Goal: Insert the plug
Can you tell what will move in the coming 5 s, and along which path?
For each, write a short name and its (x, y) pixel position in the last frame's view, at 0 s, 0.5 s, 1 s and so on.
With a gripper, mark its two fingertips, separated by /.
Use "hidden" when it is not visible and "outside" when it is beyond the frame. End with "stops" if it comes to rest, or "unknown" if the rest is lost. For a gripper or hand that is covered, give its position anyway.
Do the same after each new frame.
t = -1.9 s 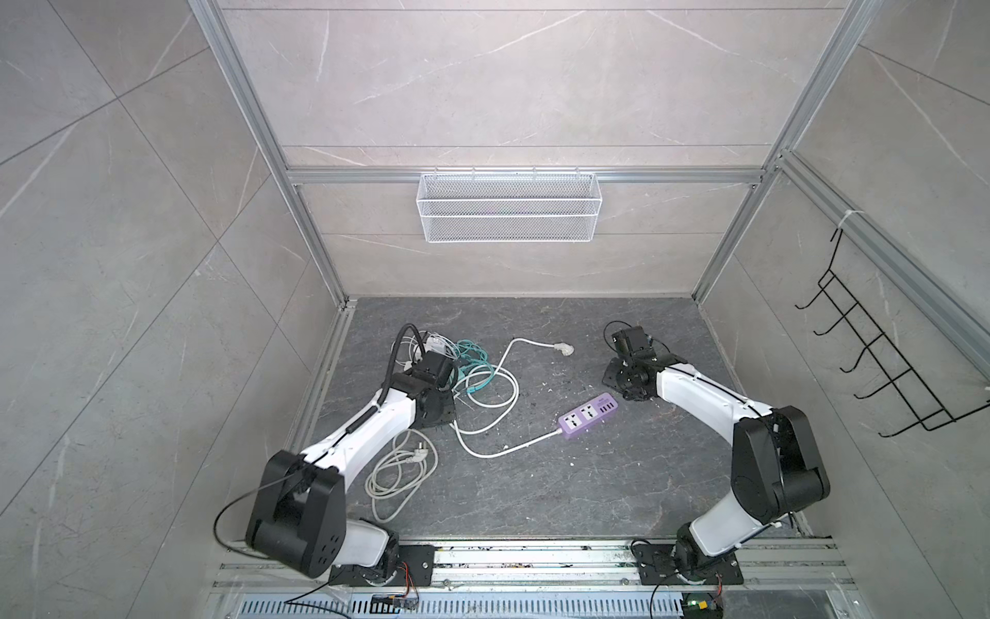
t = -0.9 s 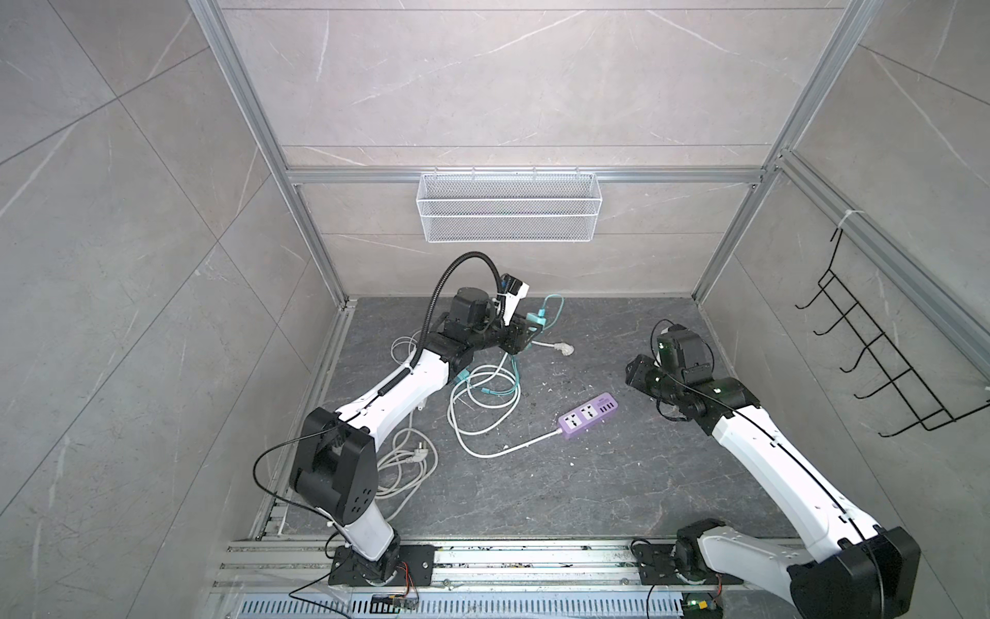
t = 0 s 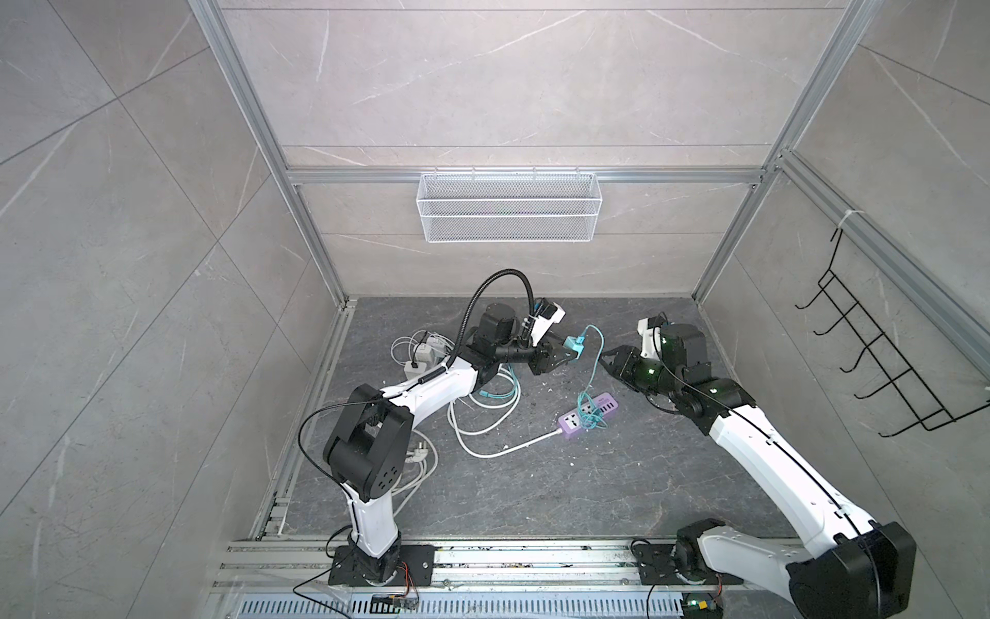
teal charger with bundled cable: (574, 345) (563, 347) (529, 332) (512, 320) (524, 332) (533, 342) (537, 345) (540, 349) (553, 359) (608, 361) (605, 389)
robot's left gripper: (569, 342)/(576, 353) (564, 348)/(572, 360) (526, 335)/(537, 345) (489, 300)/(503, 307) (520, 333)/(531, 341) (528, 344)/(538, 353) (530, 344)/(540, 354) (532, 348)/(542, 358) (529, 344)/(546, 362) (522, 349)/(541, 369) (522, 380)/(537, 391)
robot's right gripper: (598, 357)/(609, 364) (583, 360)/(592, 366) (568, 370)/(577, 374) (567, 365)/(578, 368) (554, 347)/(564, 350) (536, 344)/(547, 348) (531, 345)/(543, 350) (528, 347)/(535, 351) (536, 351)/(544, 354) (608, 349)/(616, 355) (606, 383)/(615, 388)

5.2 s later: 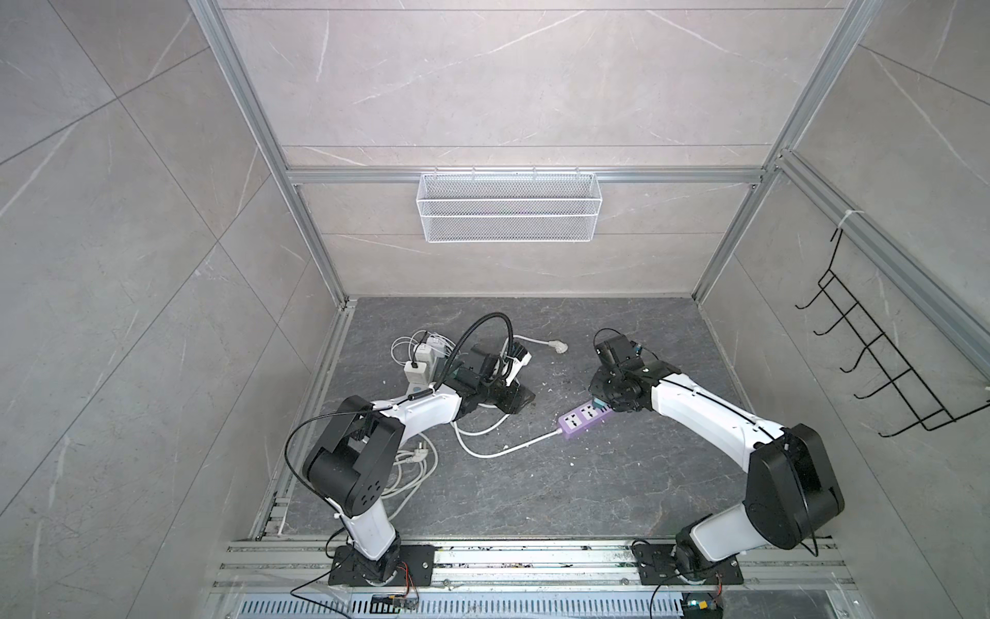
robot's left gripper: (519, 385)/(534, 396) (513, 387)/(527, 397) (501, 377)/(517, 387) (483, 372)/(500, 381) (482, 372)/(499, 380) (483, 372)/(499, 380) (484, 373)/(499, 381) (488, 378)/(501, 386) (506, 422)/(513, 426) (531, 442)/(536, 446) (547, 449)/(551, 453)

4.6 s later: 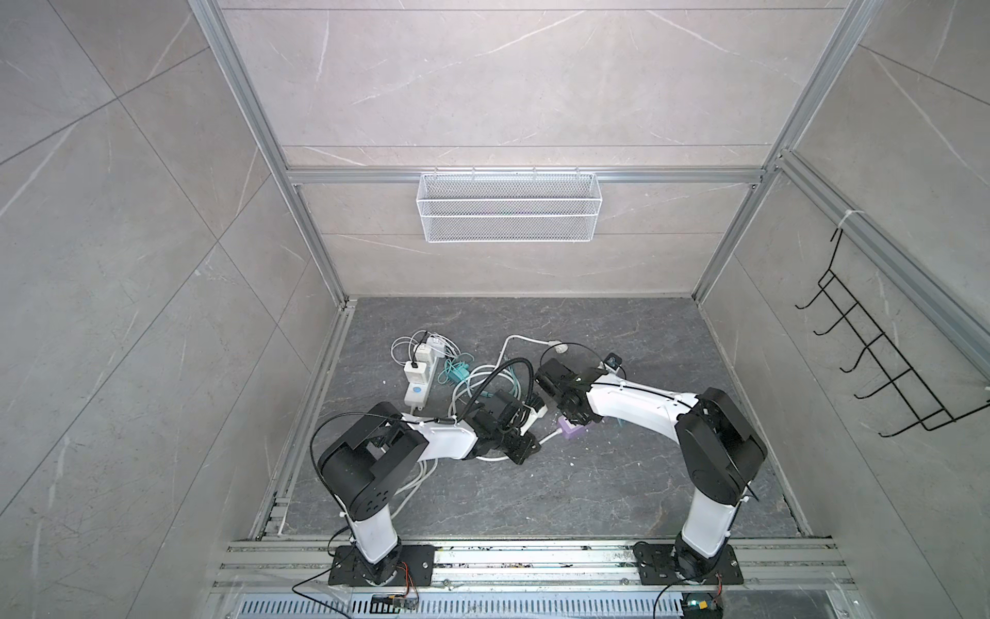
purple power strip: (588, 413) (590, 414) (591, 415) (588, 418) (585, 422) hidden hidden (582, 432) (583, 427) (575, 415) (562, 385)
robot's left gripper: (535, 444)/(540, 449) (551, 451)/(555, 455) (561, 454)/(565, 458) (545, 432)/(551, 438) (509, 408)/(519, 415) (493, 400)/(505, 407) (451, 388)/(475, 392) (445, 377)/(475, 381) (452, 366)/(480, 370) (450, 361)/(478, 364) (443, 360)/(471, 362)
robot's right gripper: (593, 390)/(602, 397) (592, 386)/(600, 392) (593, 387)/(602, 392) (586, 394)/(596, 399) (582, 405)/(591, 411) (578, 415)/(588, 421) (575, 416)/(590, 424) (574, 407)/(597, 420) (576, 409)/(601, 422) (569, 398)/(593, 412) (552, 388)/(575, 397)

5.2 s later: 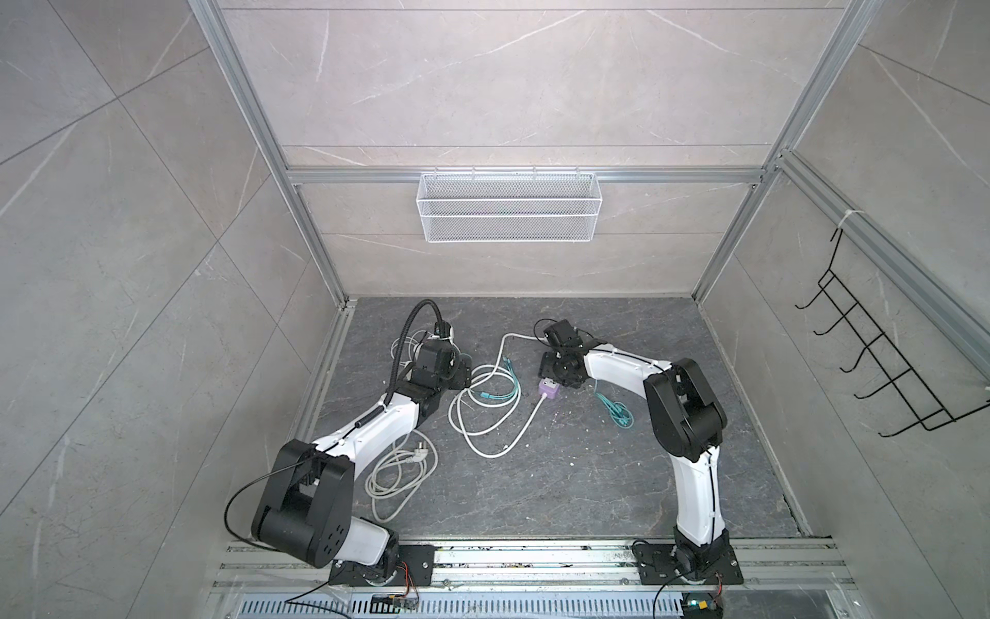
robot's left gripper: (437, 361)/(465, 361) (440, 372)/(460, 369) (447, 380)/(465, 379) (450, 377)/(467, 376) (457, 368)/(472, 367) (462, 368)/(469, 368) (461, 358)/(483, 358) (481, 347)/(498, 347) (464, 347)/(484, 346) stops
robot's right gripper: (543, 373)/(565, 379) (536, 365)/(559, 367) (535, 373)/(559, 374) (538, 384)/(562, 385) (540, 389)/(564, 388) (540, 386)/(564, 385) (539, 387)/(562, 387) stops

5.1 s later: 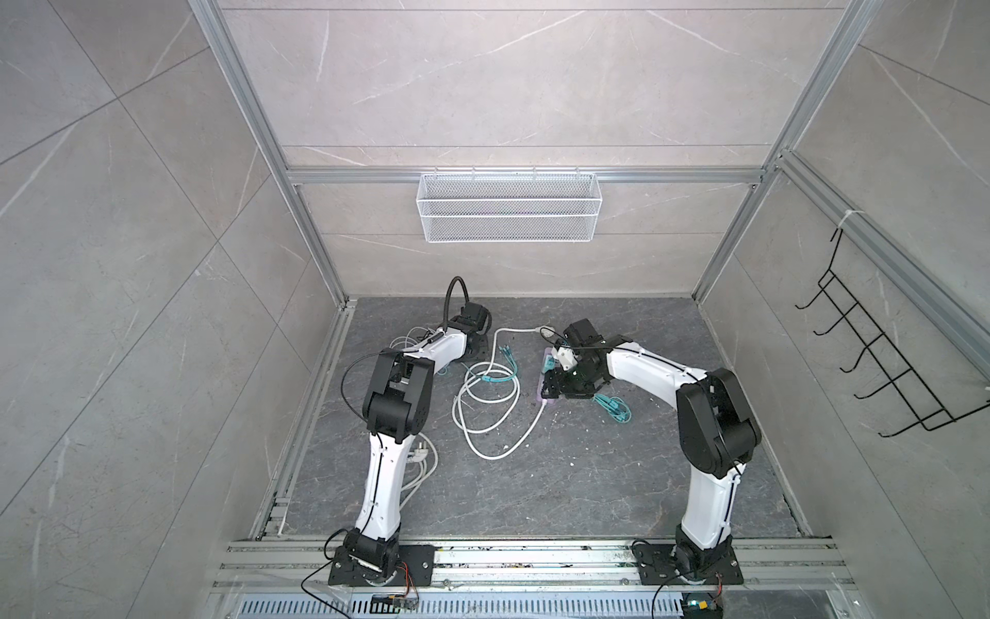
teal charger with multi-head cable: hidden hidden hidden hidden (512, 336) (538, 340) (557, 350) (558, 356) (558, 356) (558, 354) (562, 309)
robot's left gripper: (465, 350)/(479, 349) (466, 347)/(480, 346) (470, 349)/(484, 350) (474, 345)/(487, 347) (514, 335)/(527, 343) (535, 341)/(545, 352) (554, 349)/(563, 362) (556, 357)/(564, 370) (556, 358)/(564, 371) (549, 348)/(565, 369) (533, 346)/(555, 371)
robot's right gripper: (542, 396)/(565, 396) (552, 402)/(575, 402) (556, 404)/(578, 403) (557, 402)/(579, 401) (560, 375)/(579, 376) (569, 367)/(588, 368) (570, 362)/(586, 365) (561, 355)/(575, 361) (555, 357)/(564, 361) (555, 357)/(562, 360) (557, 304)/(564, 308)

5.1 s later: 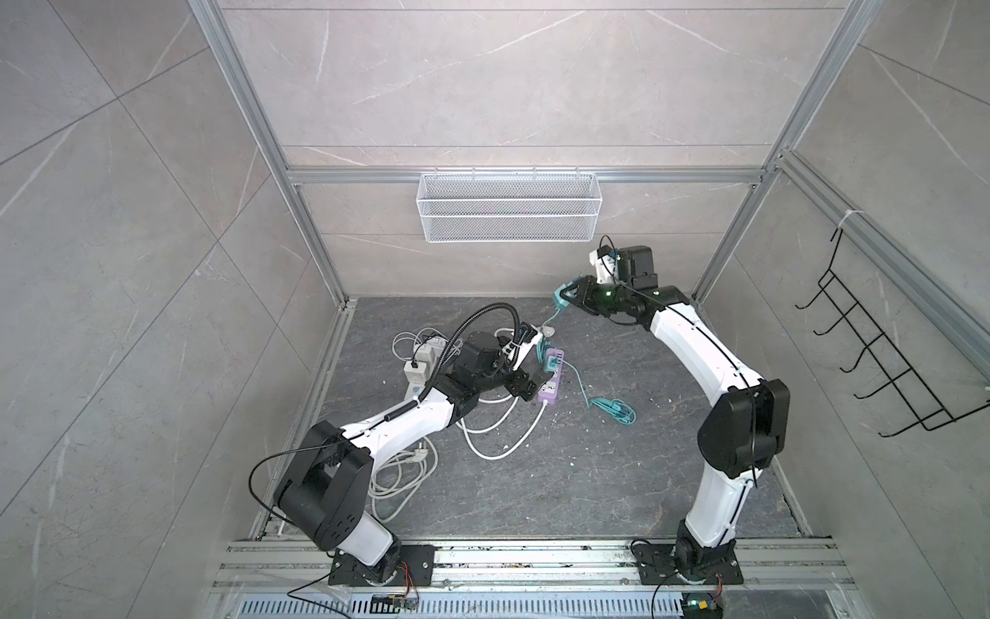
teal charger with multi-head cable: (563, 296) (607, 296) (656, 325) (645, 382) (610, 408) (586, 408) (585, 421) (582, 432) hidden hidden hidden
robot's left gripper: (526, 347)/(551, 373) (497, 344)/(529, 366) (487, 347)/(522, 362) (493, 345)/(527, 357) (511, 350)/(536, 358) (521, 352)/(543, 358) (526, 344)/(545, 348) (535, 350)/(553, 353) stops
robot's right gripper: (561, 294)/(568, 297) (602, 279)/(610, 283) (659, 325)/(670, 328) (650, 389)/(660, 391) (587, 415)/(596, 416) (576, 410)/(586, 412) (584, 420)/(594, 421) (578, 430)/(588, 430) (563, 421)/(573, 422) (567, 409)/(578, 410) (555, 402)/(565, 403)

